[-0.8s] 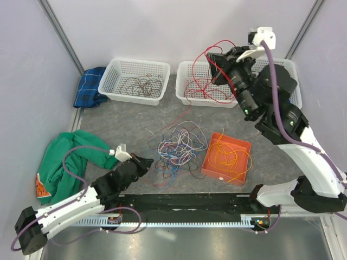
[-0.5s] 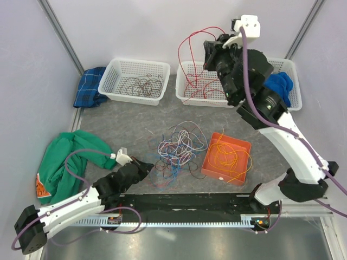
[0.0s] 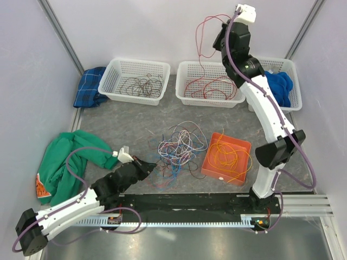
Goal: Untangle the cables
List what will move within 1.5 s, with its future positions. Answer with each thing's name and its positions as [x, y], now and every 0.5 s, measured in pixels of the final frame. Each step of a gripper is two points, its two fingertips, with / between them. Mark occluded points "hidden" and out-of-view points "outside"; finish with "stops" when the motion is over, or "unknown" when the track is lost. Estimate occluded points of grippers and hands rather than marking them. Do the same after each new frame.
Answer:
red cable: [205, 48] [206, 61] [207, 74] [208, 87]
robot's left gripper: [155, 164]/[155, 164] [151, 166]/[158, 162] [149, 169]/[159, 163] [147, 166]/[160, 159]
robot's right gripper: [222, 34]/[222, 34] [211, 53]/[227, 58] [213, 69]/[231, 74] [192, 112]/[210, 111]

